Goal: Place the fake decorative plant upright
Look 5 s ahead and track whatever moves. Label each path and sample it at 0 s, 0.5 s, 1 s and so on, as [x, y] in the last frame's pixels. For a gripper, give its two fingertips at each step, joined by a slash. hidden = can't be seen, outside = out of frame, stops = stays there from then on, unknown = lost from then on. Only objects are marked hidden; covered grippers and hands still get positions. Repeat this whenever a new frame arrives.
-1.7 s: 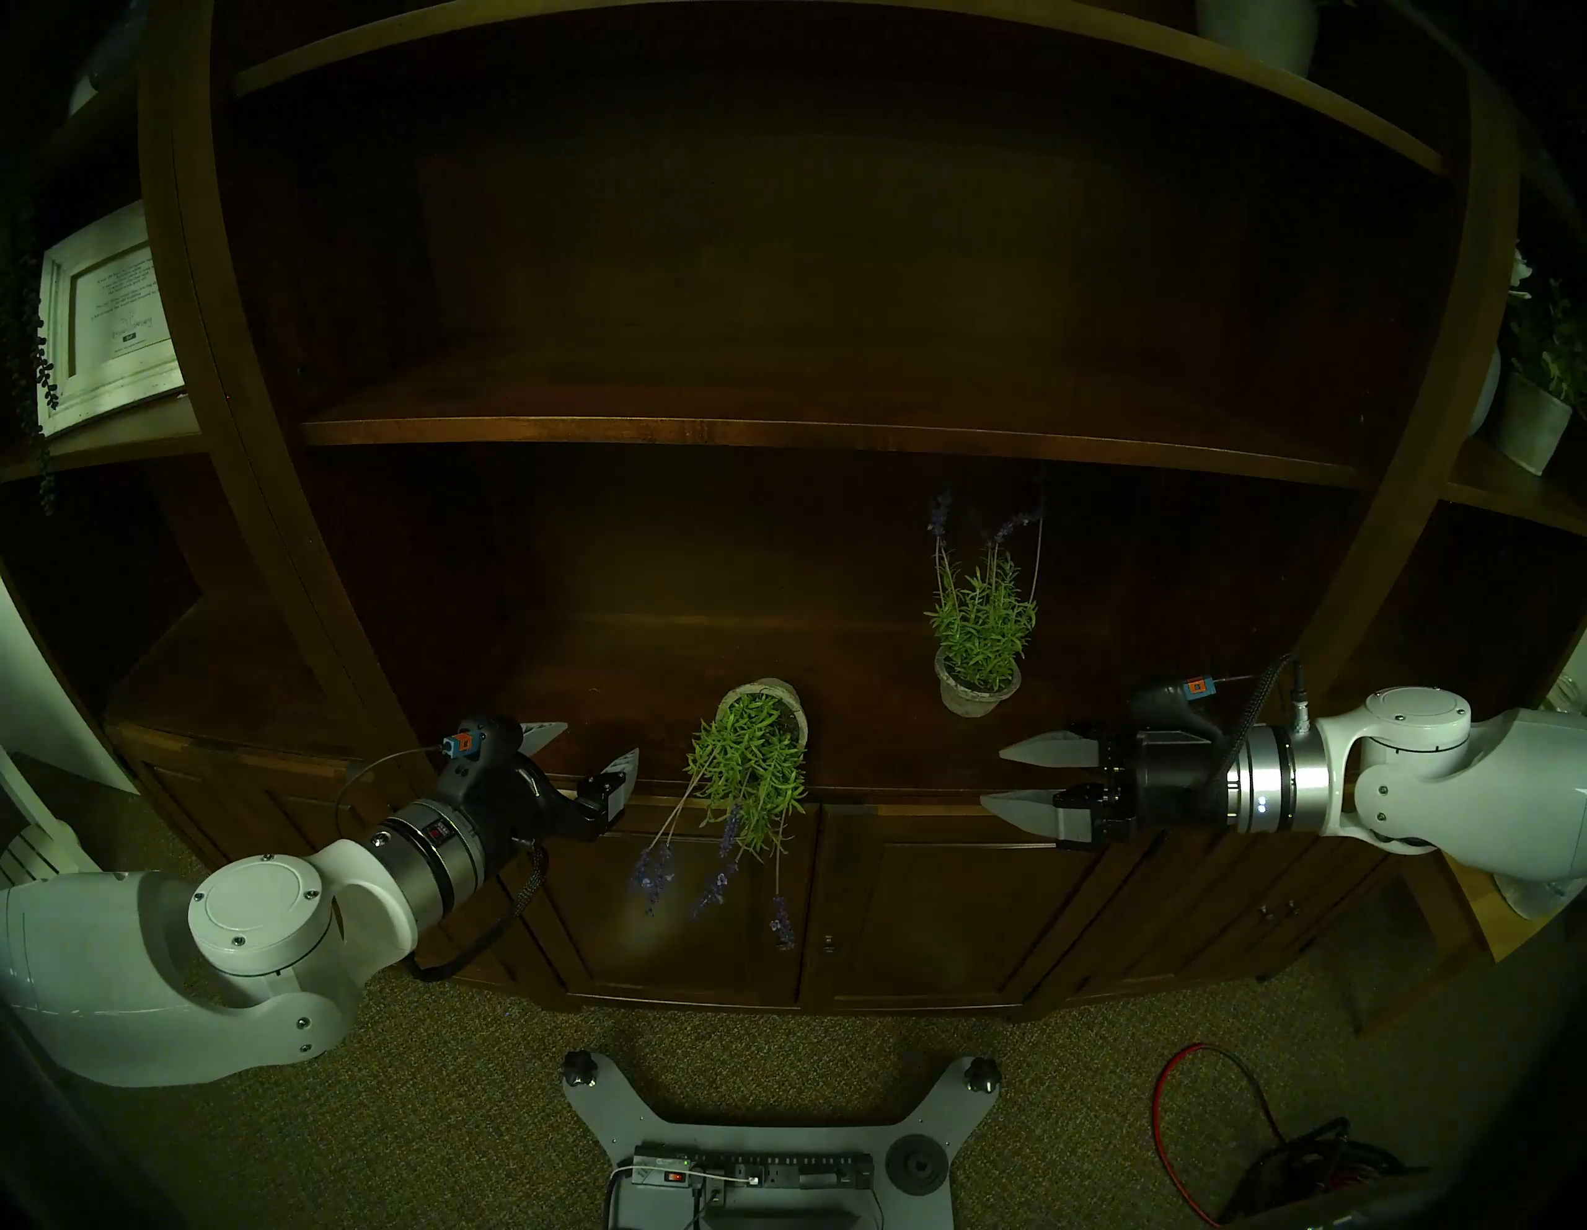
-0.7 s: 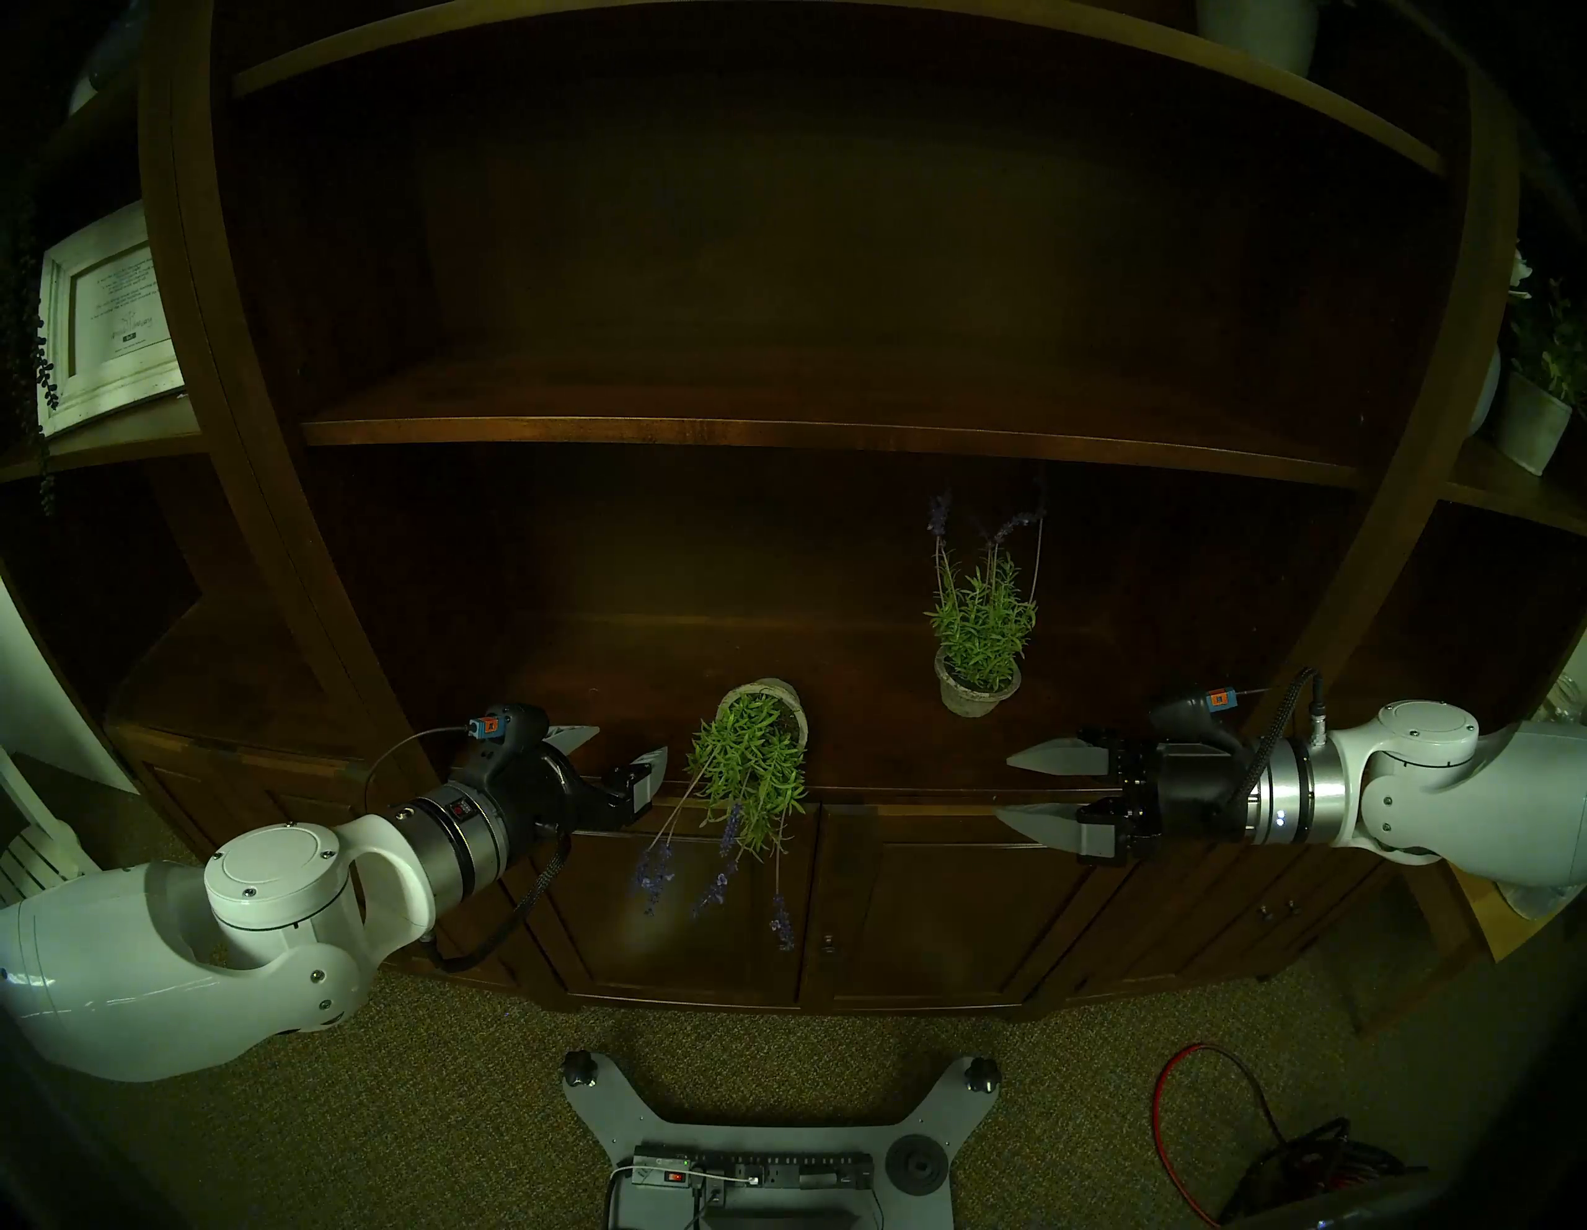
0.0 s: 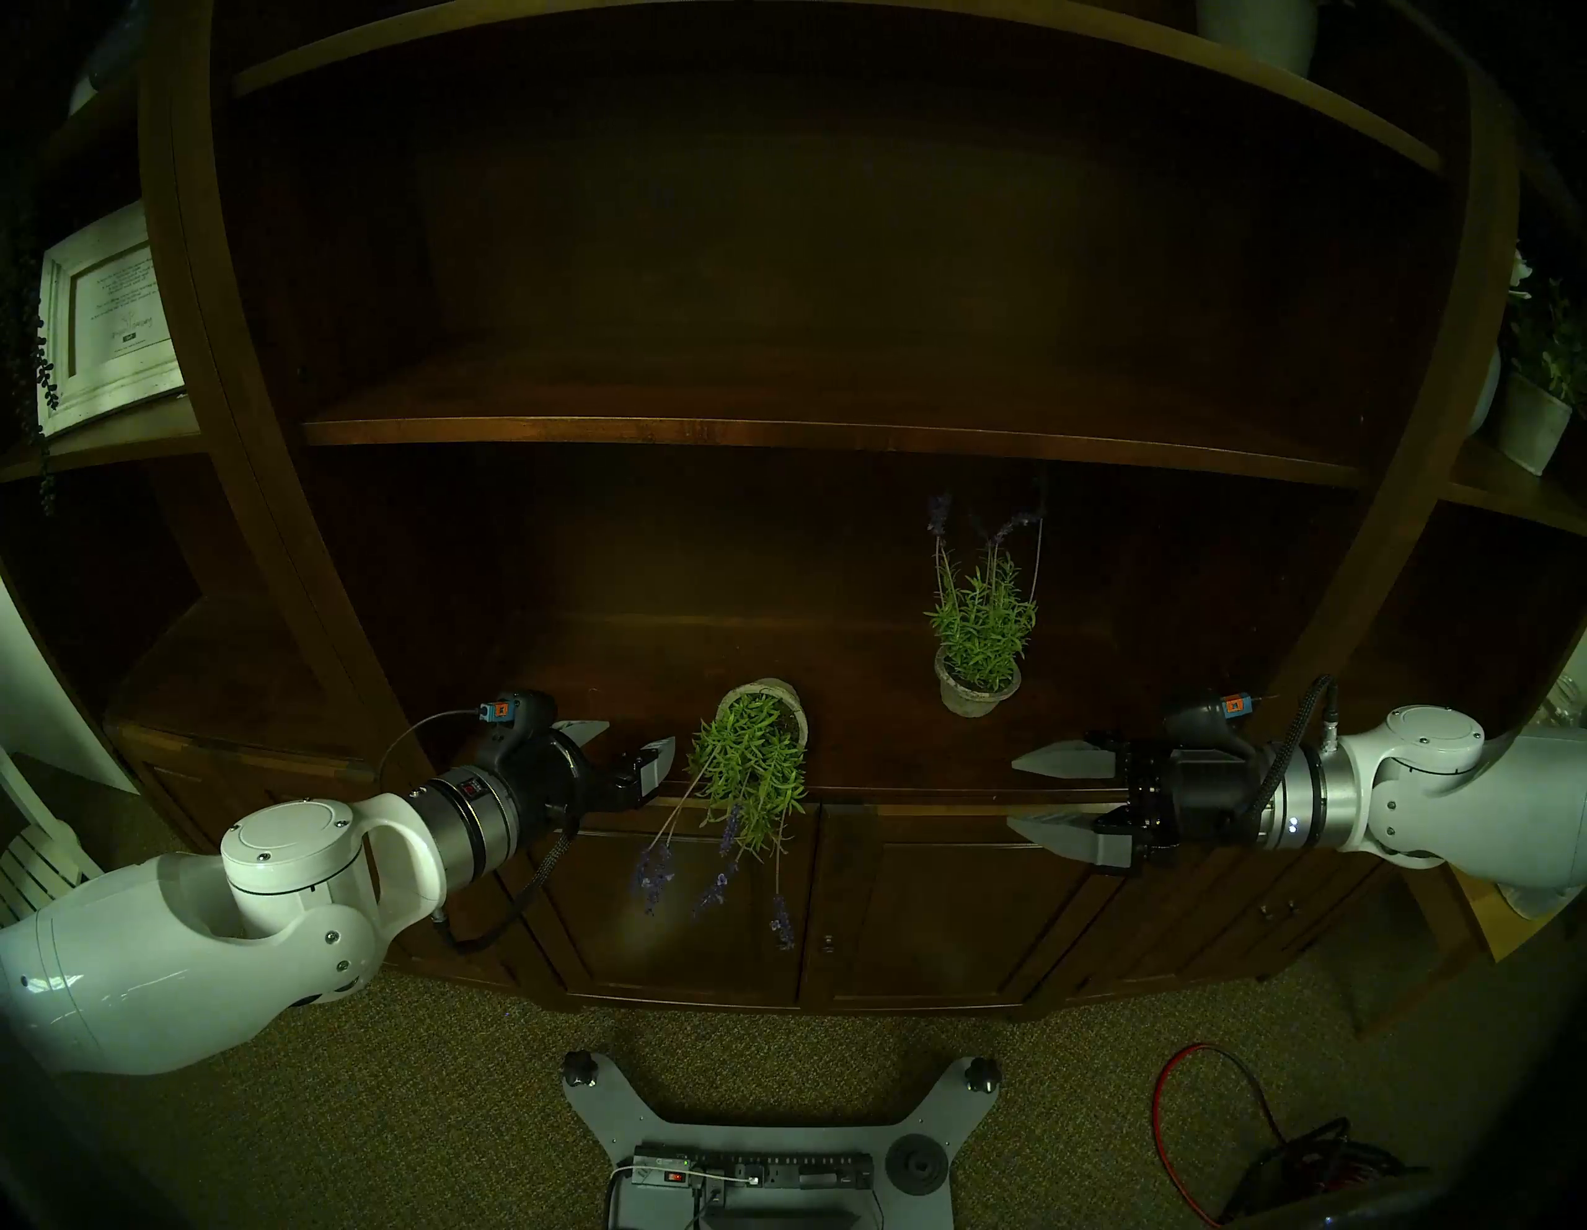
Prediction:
fake potted lavender plant: [749, 769] [749, 769] [755, 768] [762, 767] [782, 757] [800, 745] [818, 734] [843, 732] [848, 729] [858, 725] [866, 724]
robot's left gripper: [579, 734]/[645, 753] [593, 724]/[658, 742] [613, 722]/[676, 741] [633, 727]/[694, 747] [659, 723]/[717, 743] [682, 705]/[739, 727] [706, 696]/[761, 721] [735, 703]/[788, 732] [744, 702]/[793, 731] [754, 693]/[800, 722] [764, 677]/[811, 703]
robot's right gripper: [1063, 769]/[1067, 822] [1069, 771]/[1078, 827] [1077, 772]/[1091, 833] [1085, 768]/[1103, 833] [1087, 752]/[1103, 816] [1094, 761]/[1103, 821] [1105, 767]/[1110, 828] [1135, 772]/[1135, 835] [1193, 766]/[1174, 817] [1209, 759]/[1173, 803] [1217, 783]/[1175, 835]

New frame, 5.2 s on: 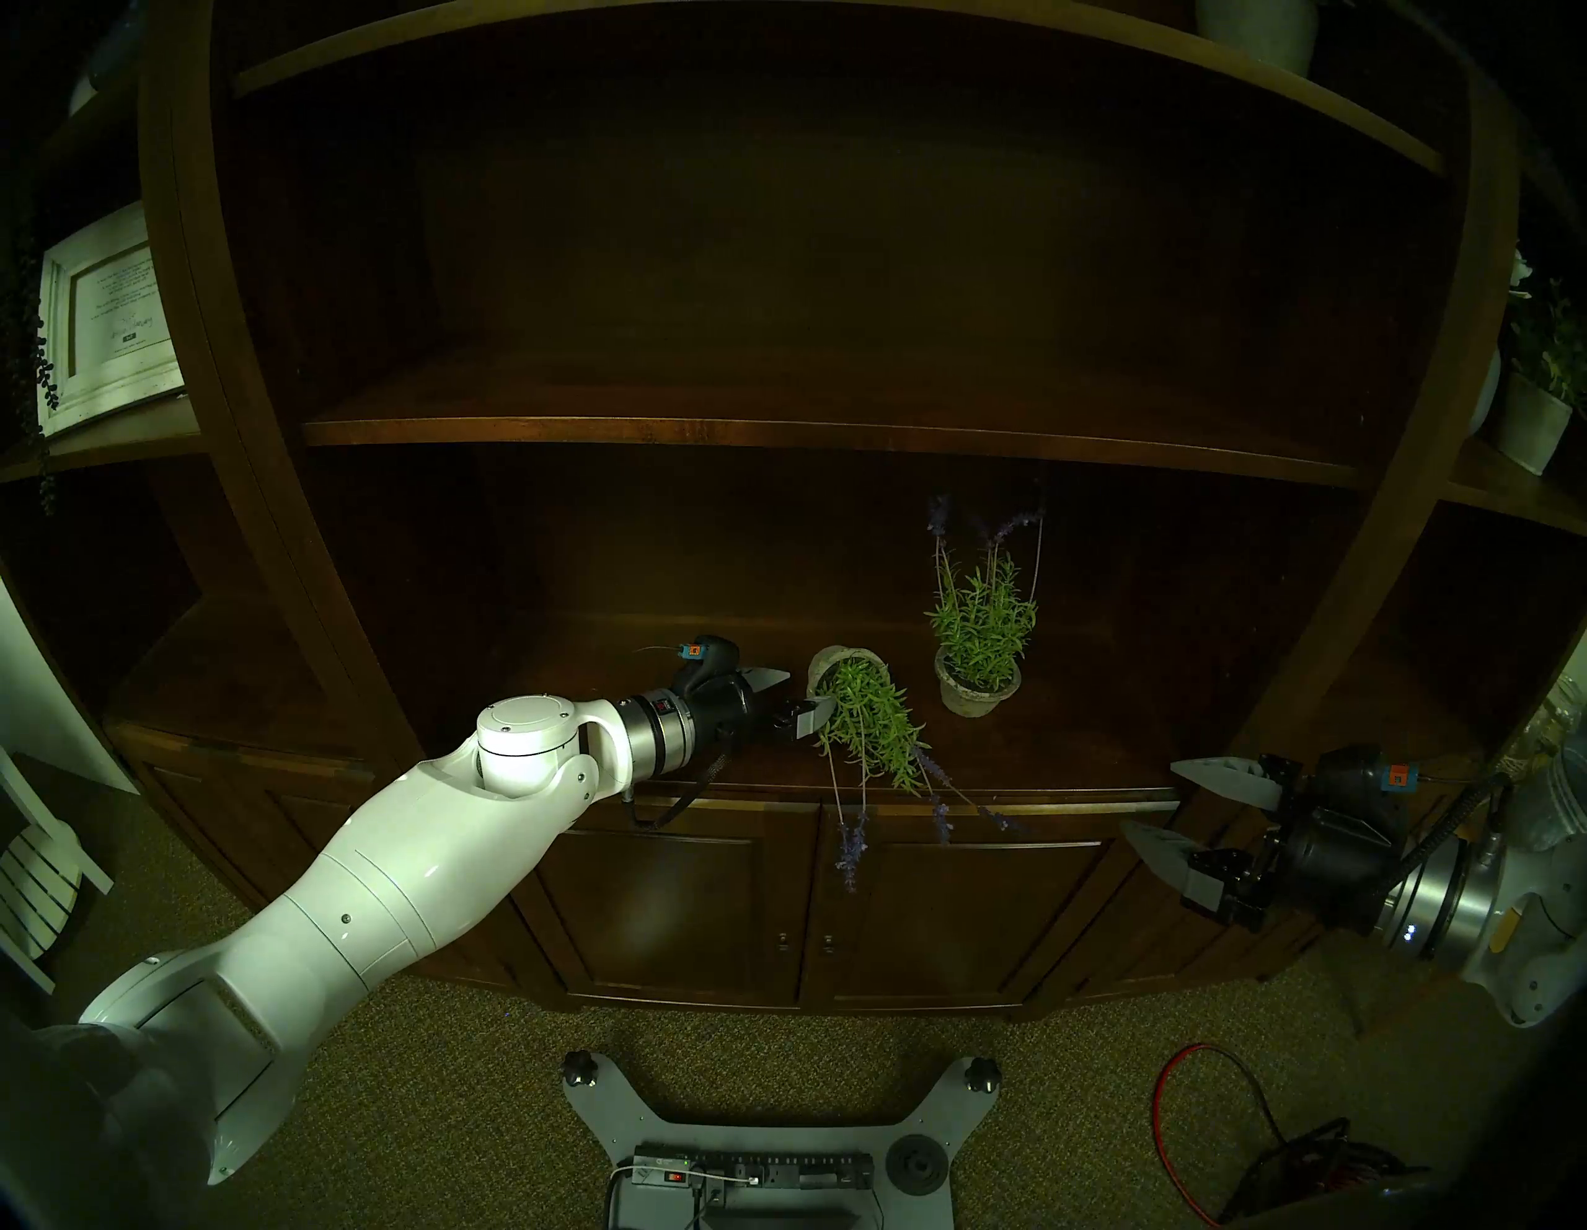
fake potted lavender plant: [868, 724] [858, 717] [856, 694] [861, 698] [853, 705] [836, 716] [822, 714] [817, 699] [810, 690] [796, 686] [794, 687]
robot's left gripper: [763, 679]/[811, 704] [755, 686]/[802, 708] [773, 677]/[821, 696] [795, 680]/[807, 685] [798, 678]/[800, 679] [784, 674]/[786, 674] [780, 662]/[782, 662] [778, 631]/[780, 631] [768, 625]/[770, 625] [745, 625]/[746, 624] [746, 628]/[748, 626]

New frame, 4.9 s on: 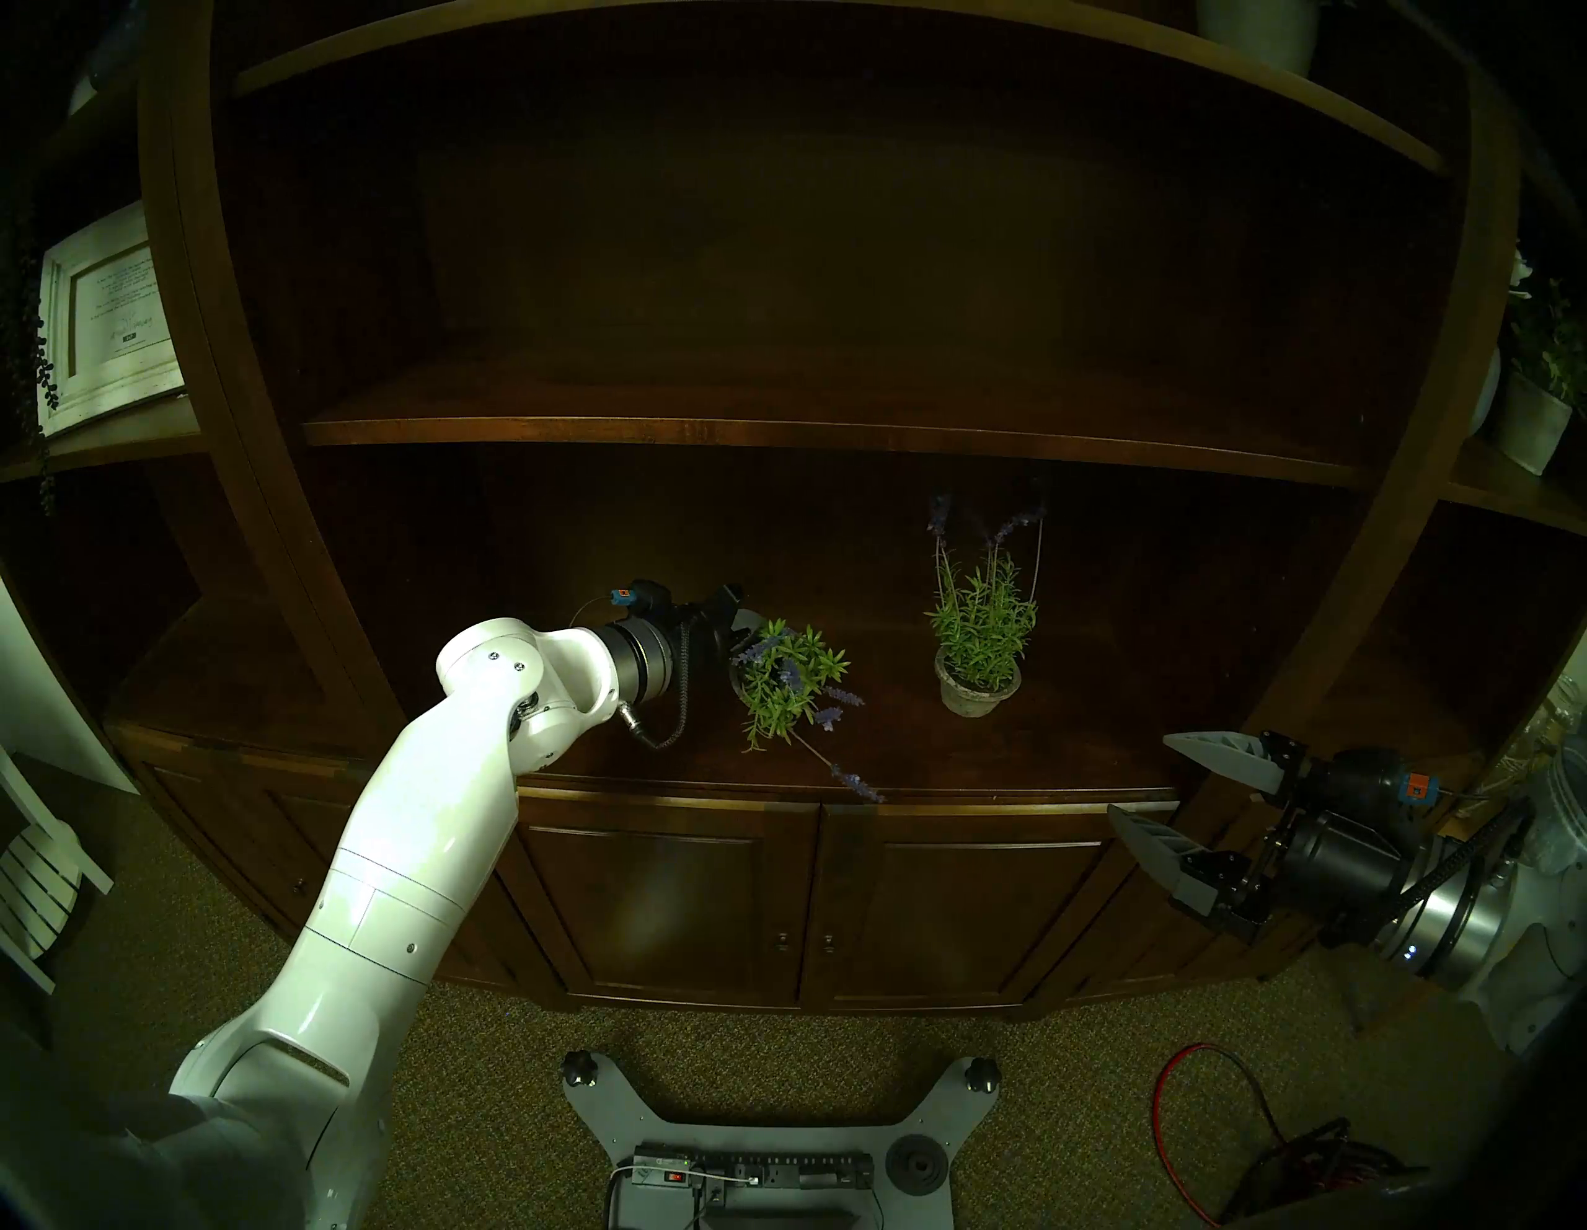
fake potted lavender plant: [786, 682] [828, 709] [823, 679] [828, 693] [833, 707] [836, 714] [818, 722] [813, 715] stops
robot's left gripper: [737, 626]/[739, 624] [791, 652]/[793, 650] [784, 631]/[816, 609] [775, 636]/[822, 606] [799, 649]/[849, 624] [806, 651]/[857, 626] [797, 656]/[853, 630] [798, 651]/[856, 626] [796, 646]/[857, 625] [791, 636]/[855, 619] [773, 610]/[839, 595]

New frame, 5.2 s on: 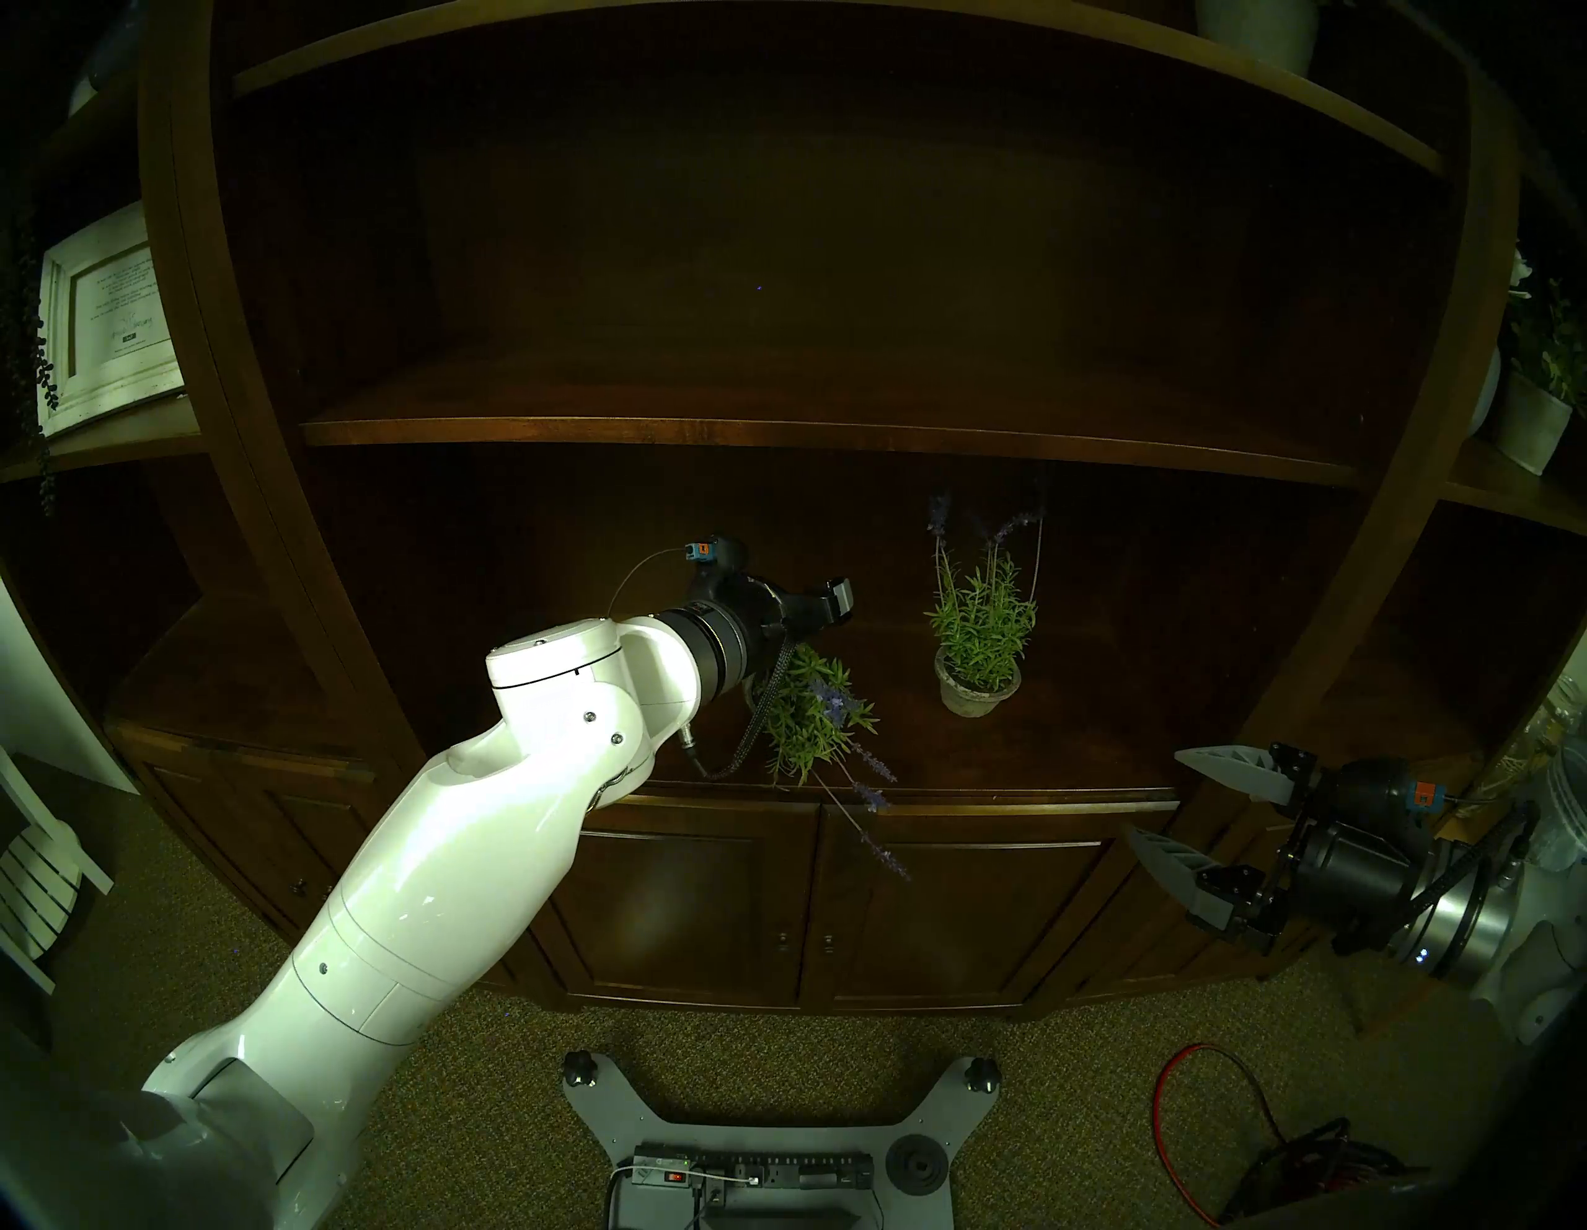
robot's left gripper: [763, 603]/[830, 591] [682, 603]/[753, 611] [644, 625]/[712, 648] [665, 628]/[728, 653] [684, 660]/[742, 688] [672, 646]/[729, 667] [690, 637]/[745, 657] [701, 642]/[756, 665] [709, 644]/[763, 668] [715, 648]/[762, 668] [724, 653]/[749, 664]

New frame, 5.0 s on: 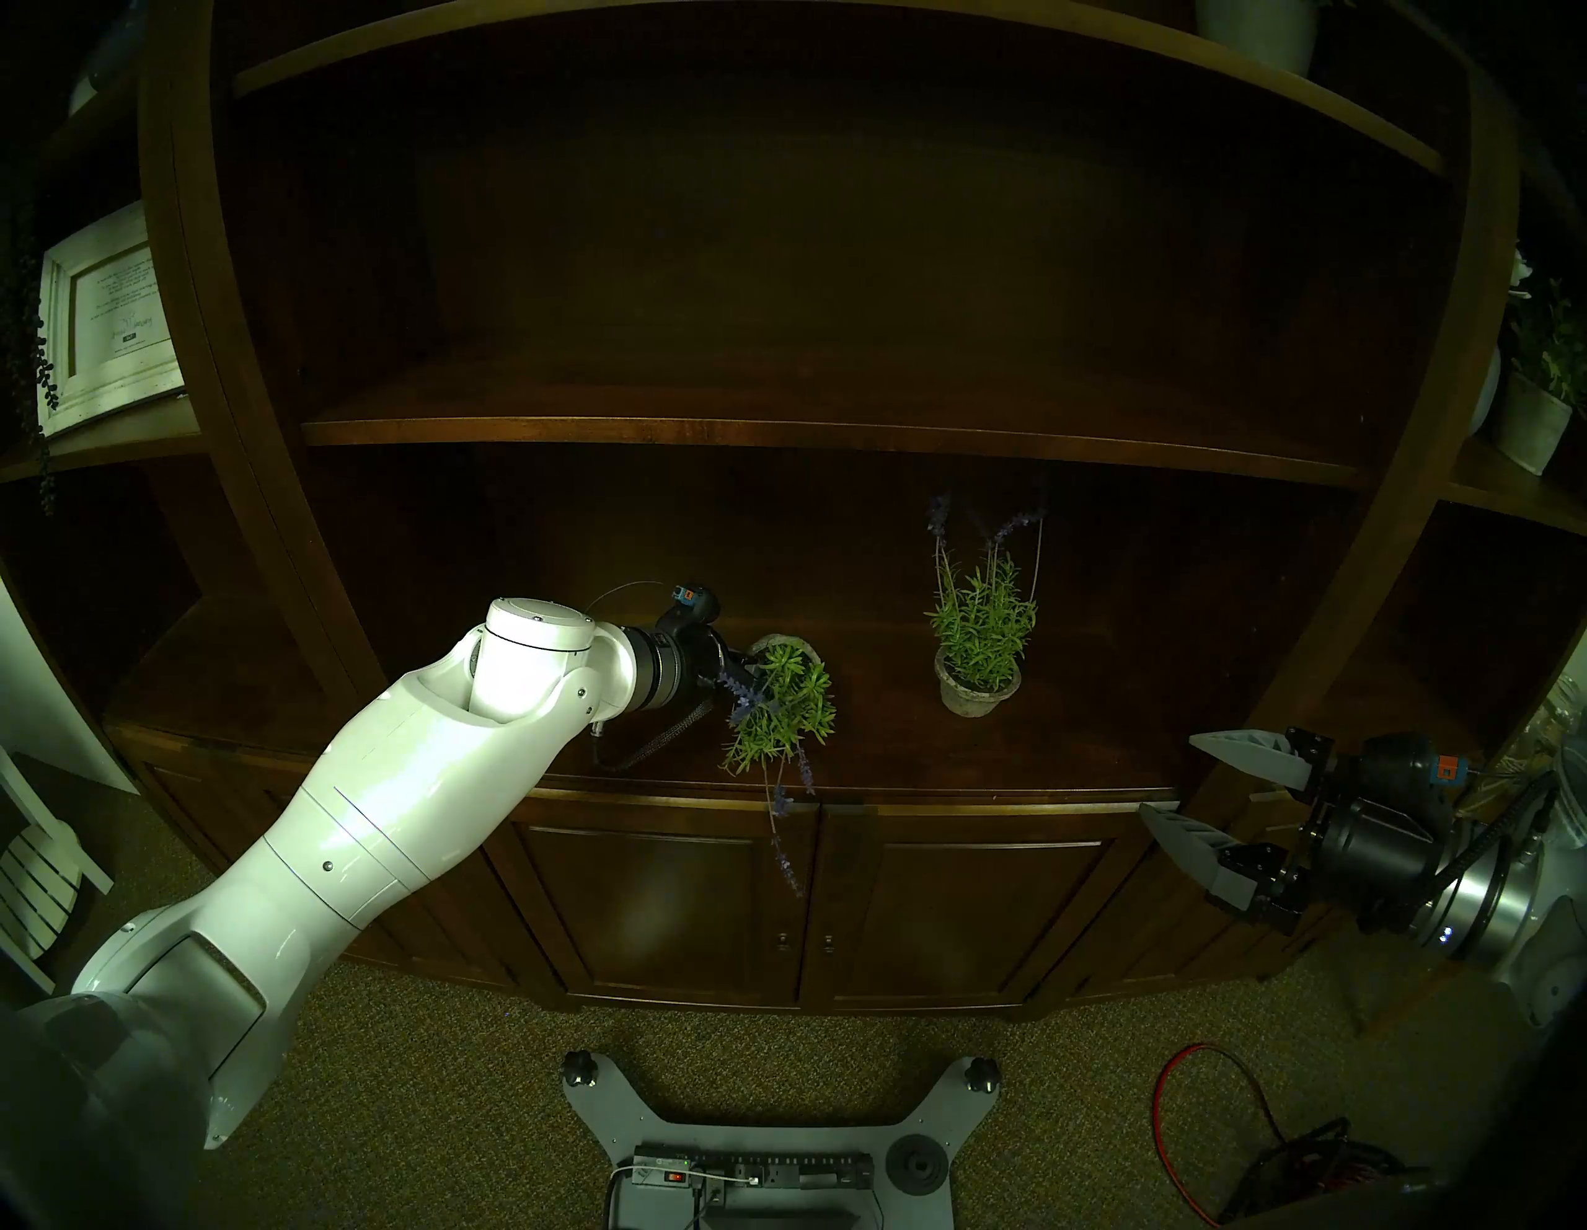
fake potted lavender plant: [781, 702] [779, 700] [786, 700] [786, 692] [782, 687] [773, 685] [769, 686] [753, 689] [743, 709] stops
robot's left gripper: [724, 653]/[749, 664] [725, 656]/[741, 663] [727, 665]/[731, 666] [725, 665]/[728, 665] [711, 642]/[714, 642] [695, 632]/[697, 631] [694, 637]/[696, 636] [708, 638]/[711, 637] [669, 640]/[733, 627] [674, 651]/[738, 639] [674, 657]/[738, 645]

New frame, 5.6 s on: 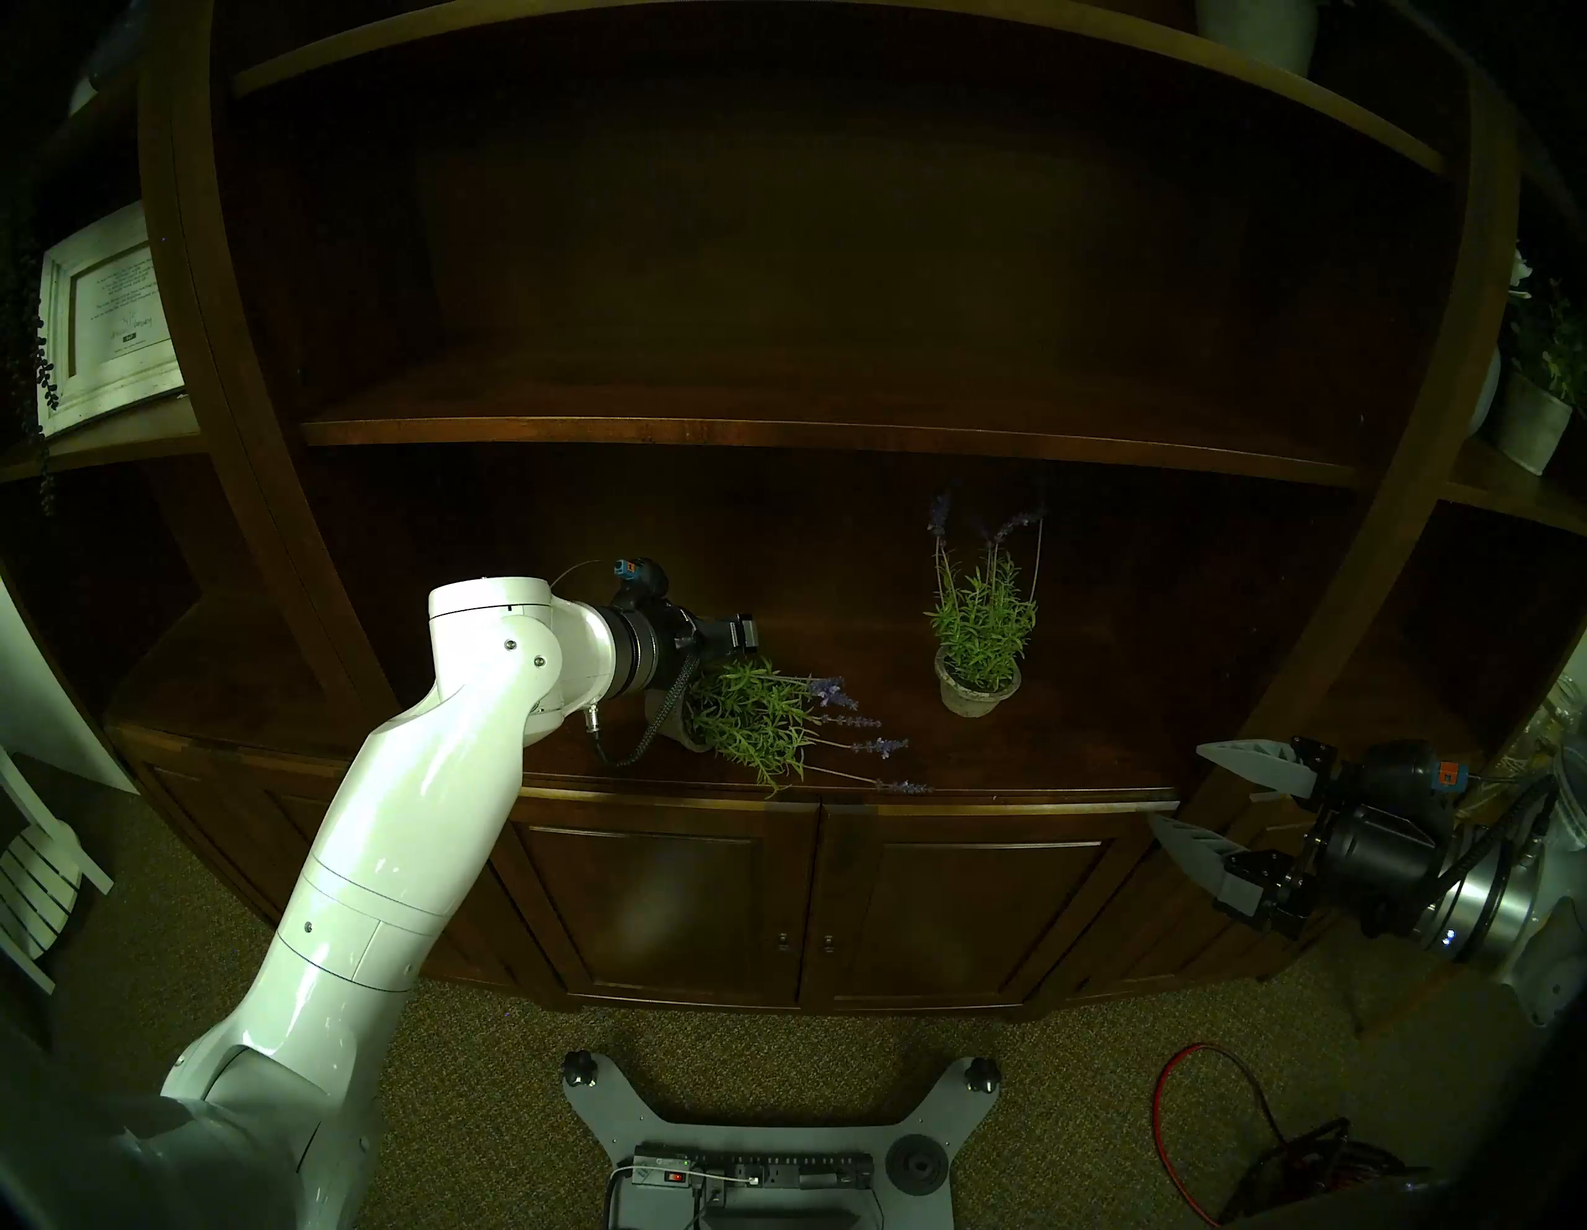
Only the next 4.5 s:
robot's left gripper: [672, 644]/[737, 633] [671, 638]/[737, 627] [662, 607]/[732, 599] [658, 636]/[731, 634] [615, 660]/[696, 666] [589, 721]/[670, 729] [575, 727]/[648, 730] [586, 730]/[655, 734] [593, 712]/[661, 717] [610, 699]/[677, 704]

